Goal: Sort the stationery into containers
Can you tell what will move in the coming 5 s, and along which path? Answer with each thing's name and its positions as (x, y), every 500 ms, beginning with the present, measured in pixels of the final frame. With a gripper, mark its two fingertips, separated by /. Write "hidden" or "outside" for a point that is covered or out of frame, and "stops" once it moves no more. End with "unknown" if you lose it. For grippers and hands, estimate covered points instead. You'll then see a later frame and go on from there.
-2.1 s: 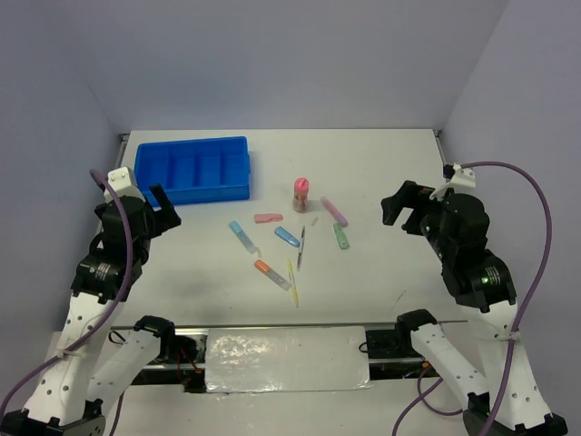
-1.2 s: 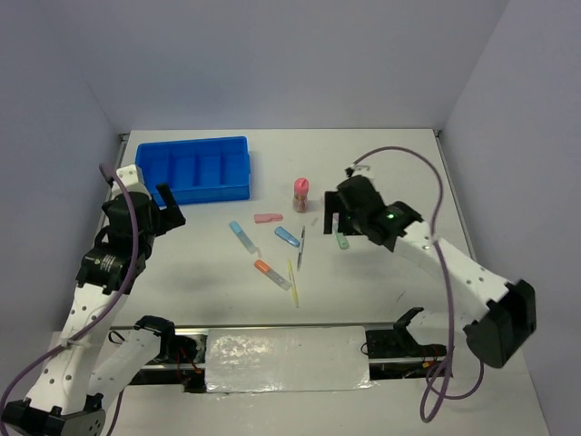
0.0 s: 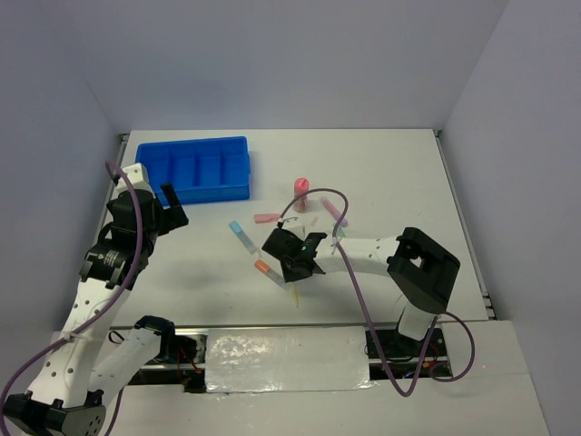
thin yellow highlighter pen: (293, 283) (294, 282) (305, 263) (378, 230) (382, 241) (378, 245) (375, 245) (375, 244) (376, 244) (376, 245) (362, 246)
robot's left gripper: (146, 216)/(179, 206) (147, 216)/(180, 206) (166, 205)/(198, 197) (304, 213)/(329, 225) (312, 207)/(332, 221) (307, 211)/(325, 223) (308, 213)/(323, 223) (307, 217)/(320, 226) (311, 219)/(319, 224) (319, 225)/(321, 226) (329, 195)/(332, 196)
robot's right gripper: (290, 276)/(299, 273) (288, 283)/(293, 281) (305, 248)/(306, 248) (380, 230)/(380, 230) (385, 239)/(386, 240) (378, 242)/(379, 242) (376, 242)/(376, 242) (376, 242)/(377, 242) (377, 242)/(378, 242) (378, 242)/(378, 242) (360, 241)/(361, 241)

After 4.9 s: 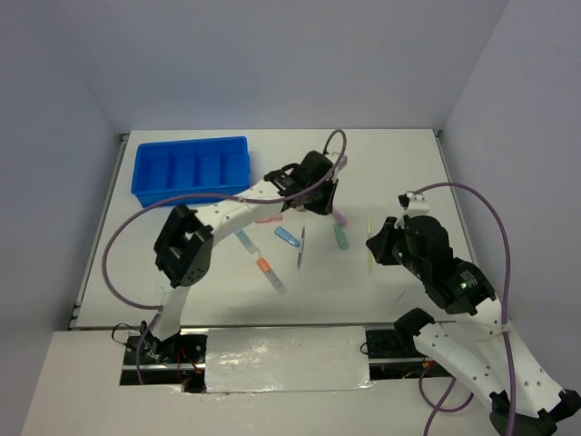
thin yellow highlighter pen: (369, 245) (309, 251) (298, 241) (295, 241) (293, 239) (293, 239) (292, 236) (289, 231) (285, 223) (283, 222) (280, 227)
clear highlighter cap: hidden (300, 185) (286, 192) (286, 194) (286, 196) (286, 198) (286, 198) (284, 197) (278, 193) (278, 193) (279, 201)
robot's left gripper: (328, 209)/(330, 210) (298, 185)/(300, 186) (285, 191)/(286, 191) (286, 194)/(287, 195) (286, 195)/(288, 196) (286, 198)/(287, 199) (286, 198)/(287, 198) (285, 198)/(286, 198) (285, 198)/(287, 199) (284, 202)/(285, 203) (284, 210)/(285, 212)
robot's right gripper: (369, 241)/(370, 241) (308, 249)/(309, 249) (297, 242)/(297, 241) (294, 242)/(295, 241) (292, 239)/(292, 238) (292, 238)/(293, 238) (291, 233)/(292, 233) (289, 226)/(290, 226) (283, 220)/(284, 220) (282, 220)/(284, 218) (271, 230)/(276, 220)

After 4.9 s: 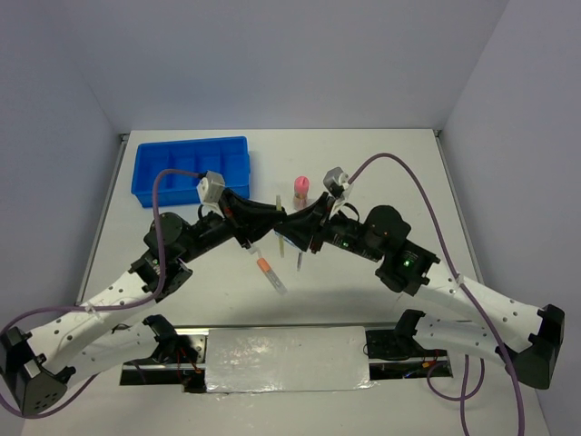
thin yellow highlighter pen: (281, 227) (280, 228) (281, 226) (282, 225) (282, 223) (282, 220) (285, 216) (285, 213) (262, 181) (238, 148) (235, 161)
clear highlighter cap: (279, 201) (279, 203) (280, 200) hidden hidden hidden hidden (281, 187) hidden hidden hidden
robot's left gripper: (284, 209)/(285, 212) (285, 210)/(287, 216) (275, 188)/(289, 211) (285, 188)/(293, 199) (291, 196)/(292, 197) (286, 190)/(287, 191) (289, 200)/(293, 204) (289, 203)/(291, 205) (259, 177)/(263, 177) (236, 134)/(239, 134) (227, 142)/(239, 141)
robot's right gripper: (274, 225)/(278, 219) (270, 229)/(271, 228) (272, 227)/(273, 225) (272, 228)/(273, 225) (274, 226)/(275, 224) (273, 217)/(275, 214) (277, 215)/(279, 213) (274, 220)/(276, 215) (278, 221)/(299, 203) (297, 228)/(319, 211) (293, 236)/(314, 217)

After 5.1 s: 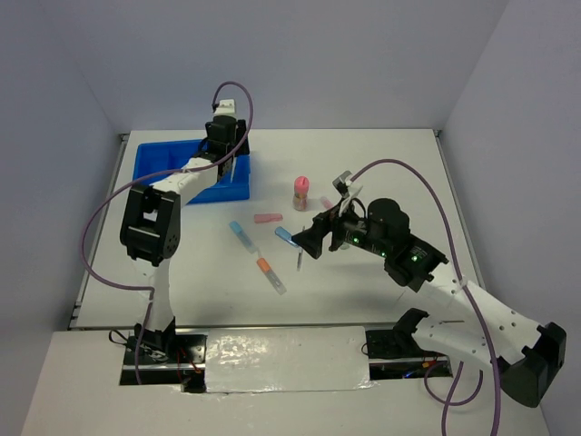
thin dark blue and clear pen: (300, 248) (300, 248) (300, 248) (300, 248) (300, 248) (303, 247) (317, 239) (330, 232) (333, 238) (329, 242) (327, 244)
robot's left gripper: (223, 143)/(243, 142) (207, 132)/(236, 128) (237, 213)/(264, 209) (218, 232)/(247, 228) (210, 240)/(241, 239) (209, 243)/(240, 242) (233, 248)/(262, 242) (261, 256)/(277, 250) (258, 253)/(274, 248) (256, 252)/(270, 246) (256, 252)/(266, 248)
robot's right gripper: (292, 236)/(313, 219) (292, 233)/(316, 223) (300, 231)/(324, 229) (303, 250)/(315, 249) (297, 250)/(308, 249) (303, 248)/(308, 248) (316, 248)/(316, 248) (333, 235)/(333, 235) (335, 241)/(335, 241) (331, 245)/(331, 245) (330, 247)/(330, 247)

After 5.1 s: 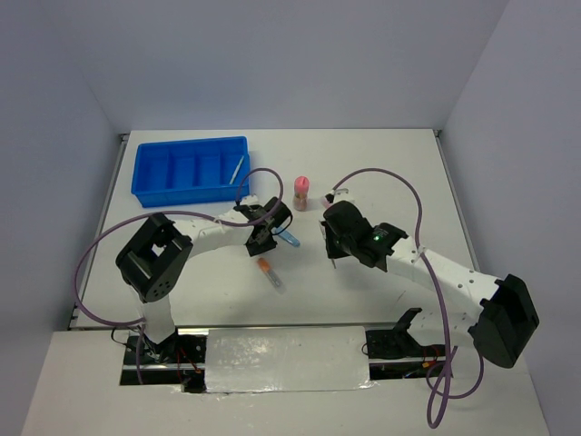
thin dark blue and clear pen: (327, 244) (321, 242) (315, 242) (305, 243) (288, 248) (285, 245) (287, 240) (288, 239) (287, 235) (285, 229) (284, 224)
robot's left gripper: (257, 251)/(265, 248) (264, 249)/(265, 248) (275, 237)/(277, 236) (280, 207)/(281, 207) (271, 197)/(272, 197) (275, 199)/(276, 199) (276, 200)/(277, 200) (277, 201)/(278, 201) (279, 205)/(280, 205) (277, 202)/(278, 202) (279, 208)/(283, 209)
robot's right gripper: (330, 247)/(330, 247) (324, 245)/(324, 245) (317, 245)/(317, 245) (309, 246)/(309, 246) (290, 252)/(290, 252) (287, 246)/(287, 246) (289, 243)/(289, 243) (290, 242)/(290, 242) (289, 238)/(289, 238) (287, 230)/(287, 230) (286, 224)/(286, 224)

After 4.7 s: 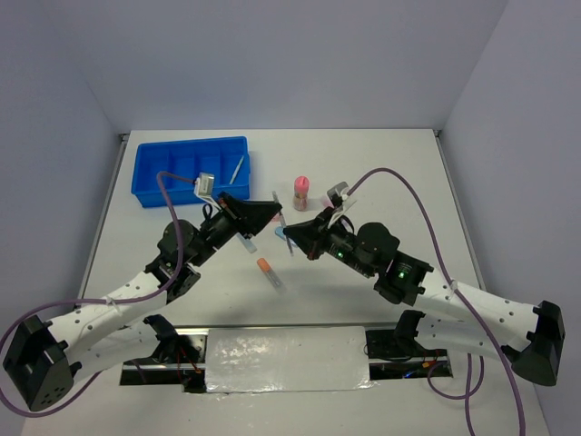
thin dark blue and clear pen: (284, 226) (283, 223) (287, 225) (289, 226) (288, 226) (285, 222) (281, 218) (279, 218) (277, 215) (248, 174) (230, 143)
clear pen cap: (275, 197) (275, 194) (281, 198) (285, 200) (284, 200) hidden hidden hidden (271, 189) (243, 148) hidden
robot's left gripper: (277, 203)/(280, 204) (283, 210)/(283, 210) (290, 216)/(290, 216) (286, 205)/(296, 224) (281, 192)/(290, 203) (286, 197)/(288, 199) (276, 188)/(278, 190) (278, 197)/(284, 202) (284, 207)/(285, 208) (246, 161)/(248, 161) (228, 130)/(229, 129)
robot's right gripper: (286, 227)/(286, 227) (286, 225)/(286, 225) (273, 234)/(274, 233) (272, 235)/(274, 233) (272, 237)/(274, 235) (271, 236)/(273, 234) (269, 222)/(271, 220) (266, 223)/(268, 221) (262, 231)/(264, 229) (296, 219)/(323, 209) (315, 238)/(342, 228)

